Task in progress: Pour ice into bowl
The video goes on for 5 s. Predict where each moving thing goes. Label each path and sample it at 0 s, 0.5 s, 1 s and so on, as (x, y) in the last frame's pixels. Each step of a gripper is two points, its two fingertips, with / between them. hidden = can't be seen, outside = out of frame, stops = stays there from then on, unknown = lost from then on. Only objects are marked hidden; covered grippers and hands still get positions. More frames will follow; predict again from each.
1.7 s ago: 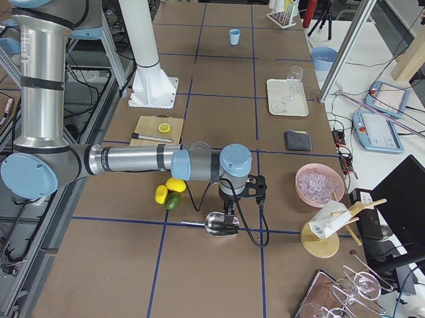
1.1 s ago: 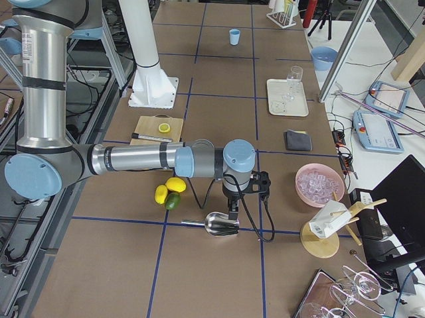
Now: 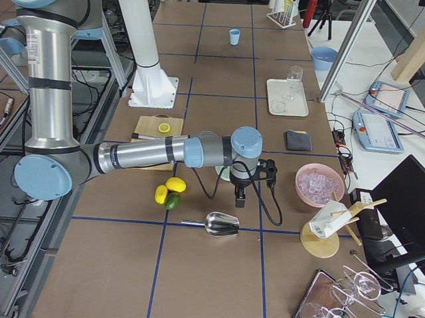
pale green bowl: (228, 169) (228, 169) (228, 169) (228, 169) (228, 169) (229, 169) (229, 169) (230, 168) (234, 149) (239, 126) (241, 102)
robot's left gripper: outside outside (236, 1)/(234, 6) (233, 5)/(231, 10) (234, 2)/(232, 8) outside/(230, 5) outside/(229, 5) outside/(229, 5) (230, 3)/(228, 9) (227, 7)/(225, 13) (225, 19)/(225, 25)
robot's right gripper: (239, 181)/(239, 203) (239, 173)/(239, 195) (238, 168)/(237, 189) (231, 161)/(229, 181) (228, 164)/(226, 183) (226, 166)/(224, 184) (228, 170)/(226, 187) (228, 177)/(227, 181) (228, 164)/(228, 164) (236, 135)/(236, 135) (237, 108)/(237, 109)

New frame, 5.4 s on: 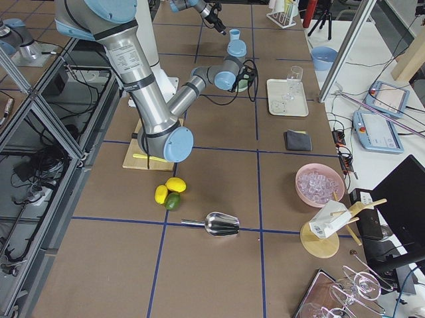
pale green bowl: (238, 83) (235, 76) (233, 73) (231, 71) (229, 70) (229, 71) (229, 71) (228, 71) (228, 71) (228, 71) hidden
light blue cup: (234, 37) (234, 37) (235, 37) (237, 37) (238, 36) (242, 31) (245, 26) (245, 27) (241, 31) (235, 36) hidden
robot's left gripper: (225, 28)/(225, 34) (228, 32)/(228, 38) (230, 34)/(230, 40) (234, 33)/(235, 40) (240, 35)/(241, 40) (246, 29)/(246, 35) (249, 23)/(249, 29) (249, 24)/(247, 29) (246, 33)/(244, 38) (240, 37)/(238, 45) (236, 35)/(233, 45)
robot's right gripper: (234, 91)/(234, 91) (230, 80)/(230, 81) (229, 77)/(229, 78) (227, 76)/(227, 76) (225, 76)/(225, 77) (223, 77)/(223, 77) (225, 77)/(224, 77) (228, 70)/(226, 75) (235, 66)/(230, 78) (233, 79)/(229, 92) (234, 83)/(230, 95)

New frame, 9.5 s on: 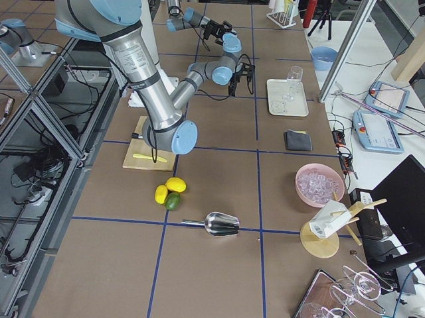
pale green bowl: hidden hidden hidden hidden (228, 71) (228, 71) (228, 71) (228, 71) (232, 67) (239, 59) (242, 59)
light blue cup: (228, 38) (228, 31) (227, 23) (227, 25) (228, 26) (229, 28) (230, 30) (231, 31) hidden hidden hidden
robot's left gripper: (236, 35)/(232, 44) (234, 22)/(229, 32) (232, 21)/(228, 29) (231, 22)/(228, 29) (231, 27)/(230, 31) (233, 30)/(232, 34) (234, 31)/(233, 36) (234, 30)/(234, 34) stops
robot's right gripper: (238, 82)/(233, 95) (237, 82)/(233, 95) (236, 83)/(232, 96) (234, 82)/(230, 95) (234, 73)/(231, 86) (233, 70)/(229, 81) (230, 70)/(227, 81) (228, 75)/(226, 81) (229, 74)/(229, 75) (236, 66)/(236, 67) (240, 67)/(240, 67)

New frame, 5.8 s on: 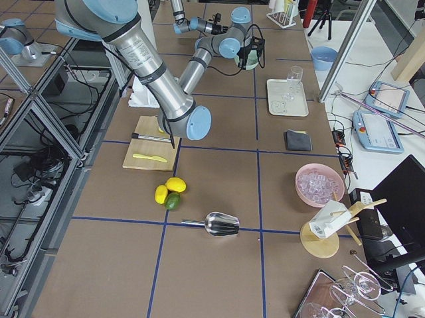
pale green bowl: (246, 60) (243, 69) (239, 78) (236, 88) (232, 98) (230, 114) (228, 131) (227, 148) (228, 167) (228, 172) hidden
robot's left gripper: (236, 33)/(236, 37) (236, 33)/(236, 38) (236, 33)/(235, 38) (236, 31)/(236, 37) (237, 29)/(237, 35) (238, 24)/(237, 31) (245, 16)/(243, 24) (251, 8)/(249, 17) outside/(250, 10) outside outside
robot's right gripper: (244, 68)/(244, 69) (244, 72)/(244, 73) (239, 87)/(239, 88) (233, 101)/(233, 102) (231, 109)/(231, 110) (229, 120)/(229, 120) (225, 136)/(225, 137) (228, 161)/(228, 162) (229, 181)/(229, 182) (228, 184)/(229, 196) (231, 191)/(235, 210)

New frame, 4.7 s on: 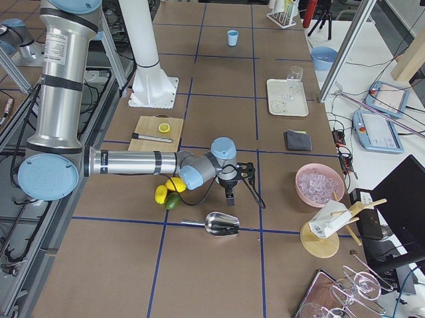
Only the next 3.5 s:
robot's right gripper: (230, 186)/(231, 203) (231, 192)/(234, 213) (229, 196)/(231, 218) (230, 202)/(231, 224) (230, 202)/(232, 225) (233, 197)/(234, 220) (232, 195)/(230, 219) (233, 198)/(231, 223)

